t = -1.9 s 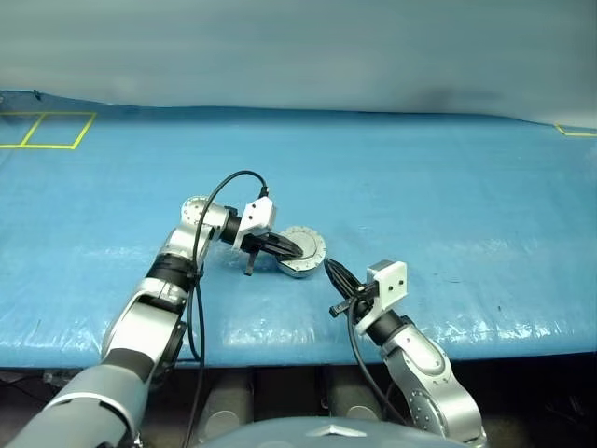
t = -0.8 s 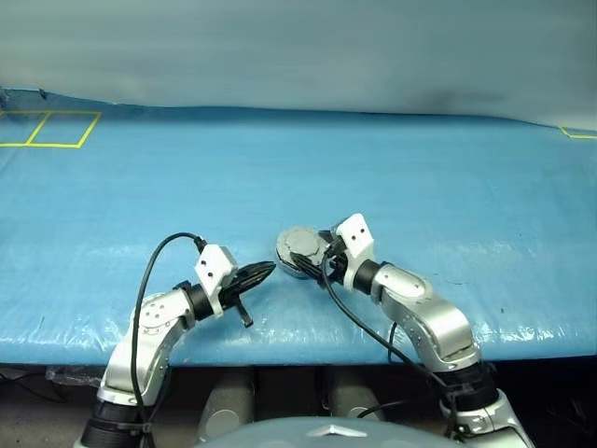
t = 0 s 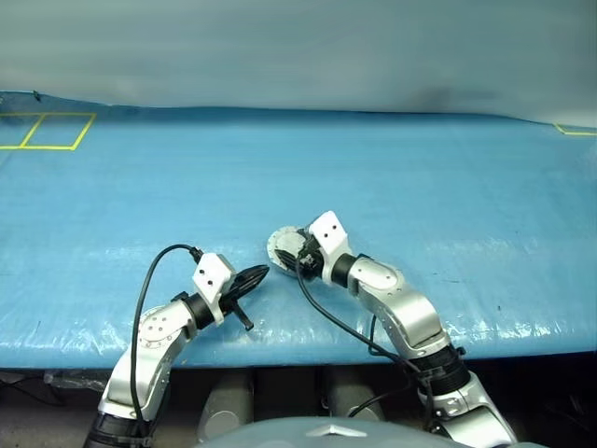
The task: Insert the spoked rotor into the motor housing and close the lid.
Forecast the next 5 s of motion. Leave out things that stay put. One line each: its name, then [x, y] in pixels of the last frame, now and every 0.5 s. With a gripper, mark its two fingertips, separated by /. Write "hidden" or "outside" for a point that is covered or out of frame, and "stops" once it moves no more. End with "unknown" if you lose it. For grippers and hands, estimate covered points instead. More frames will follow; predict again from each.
left gripper: [268, 266]/[269, 269] [269, 266]/[270, 269] [271, 266]/[271, 269] [271, 267]/[272, 270] [271, 267]/[272, 270] [271, 268]/[272, 271] [273, 268]/[273, 271] [274, 268]/[275, 271] [264, 248]/[265, 250] [270, 233]/[272, 236] [283, 231]/[284, 234]

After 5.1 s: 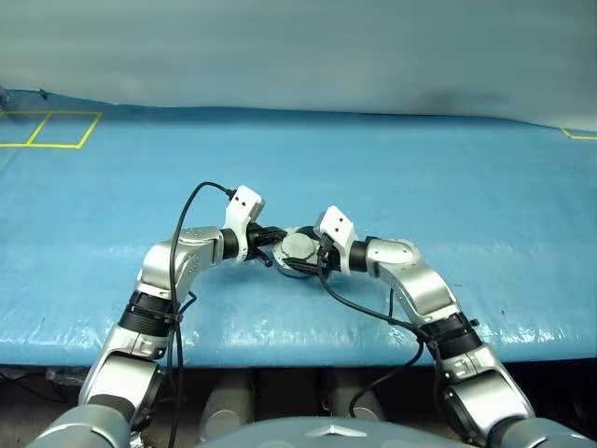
round silver lid: [298, 248] [302, 249] [303, 250] [302, 250] [300, 250] [295, 251] [294, 243] [297, 217] [285, 210] [272, 213] [264, 226]
round metal motor housing: [298, 256] [302, 257] [302, 257] [302, 257] [300, 257] [295, 259] [294, 249] [297, 222] [285, 217] [272, 220] [264, 233]
left gripper: [285, 231]/[286, 234] [287, 234]/[289, 238] [288, 235]/[290, 238] [287, 235]/[289, 239] [285, 236]/[287, 239] [279, 237]/[281, 241] [265, 235]/[266, 239] [257, 235]/[256, 241] [260, 228]/[262, 243] [262, 221]/[267, 243] [264, 220]/[263, 245]
right gripper: [283, 260]/[296, 231] [319, 274]/[345, 260] [308, 262]/[313, 275] [306, 252]/[313, 274] [307, 247]/[313, 272] [305, 256]/[309, 271] [307, 250]/[309, 262] [311, 225]/[313, 238] [300, 219]/[303, 233] [288, 221]/[293, 235] [281, 233]/[286, 245]

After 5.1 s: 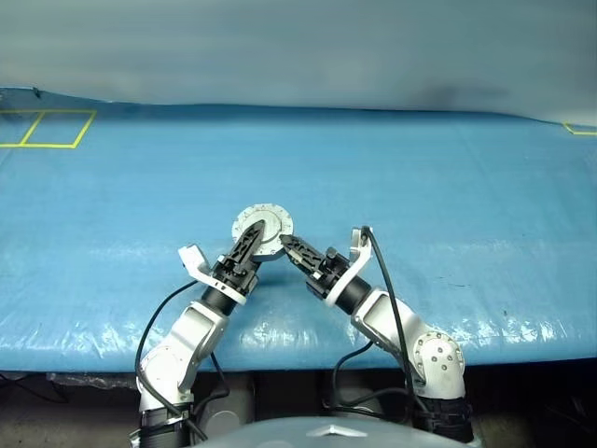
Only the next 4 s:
round silver lid: [262, 229] [260, 227] [255, 206] [252, 182] [242, 174] [228, 184] [236, 183] stops
round metal motor housing: [262, 235] [260, 233] [255, 210] [252, 187] [242, 179] [228, 189] [237, 189] stops
left gripper: [264, 220]/[262, 245] [263, 219]/[261, 243] [258, 198]/[256, 219] [256, 174]/[255, 192] [248, 167]/[248, 185] [230, 198]/[229, 207] [212, 240]/[239, 252] [206, 243]/[243, 258] [209, 242]/[246, 258]
right gripper: [280, 235]/[285, 247] [290, 240]/[298, 245] [293, 261]/[325, 249] [297, 271]/[330, 251] [295, 276]/[329, 256] [291, 276]/[324, 255] [309, 264]/[344, 247] [320, 263]/[356, 248] [319, 265]/[354, 251]

